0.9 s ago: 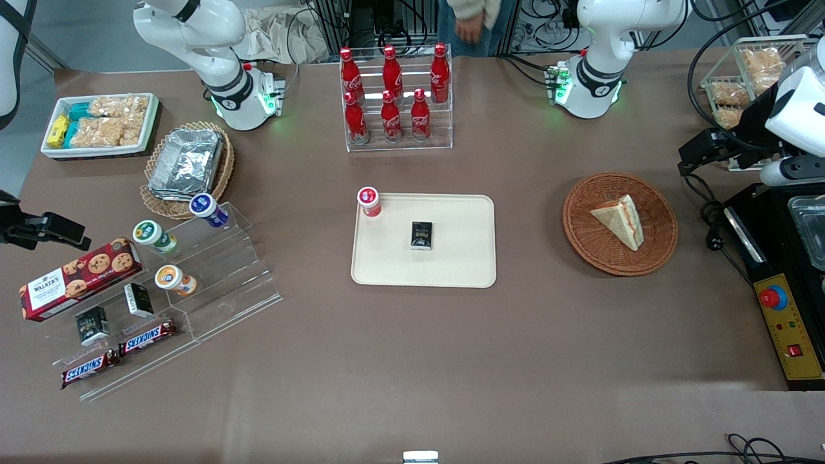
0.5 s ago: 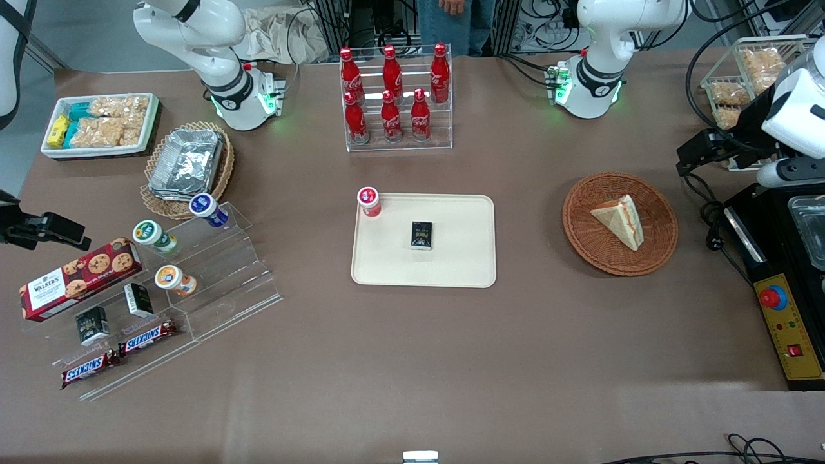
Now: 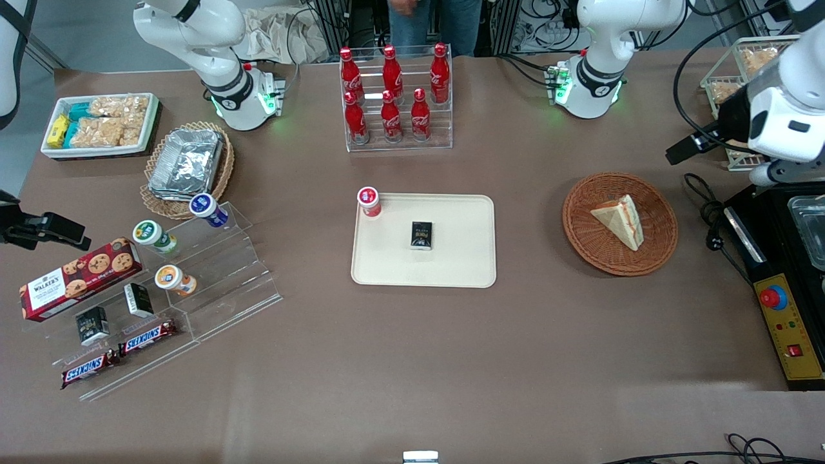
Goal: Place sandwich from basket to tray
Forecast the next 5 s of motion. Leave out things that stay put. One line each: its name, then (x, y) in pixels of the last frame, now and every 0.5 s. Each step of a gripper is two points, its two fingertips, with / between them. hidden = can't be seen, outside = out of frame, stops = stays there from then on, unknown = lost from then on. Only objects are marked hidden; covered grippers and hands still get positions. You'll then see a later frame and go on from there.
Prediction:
triangular sandwich: (621, 220) (621, 220) (621, 220) (621, 222) (622, 224) (641, 213) (624, 198) (525, 222) (482, 243) (477, 249) (478, 250)
gripper: (672, 162)/(717, 140) (644, 172)/(674, 146) (618, 207)/(643, 184) (611, 226)/(634, 201) (611, 225)/(626, 209) (637, 217)/(646, 207) (623, 186)/(632, 182) (515, 200)/(524, 199) (472, 225)/(480, 225) (474, 229)/(484, 229) (464, 236)/(494, 235)

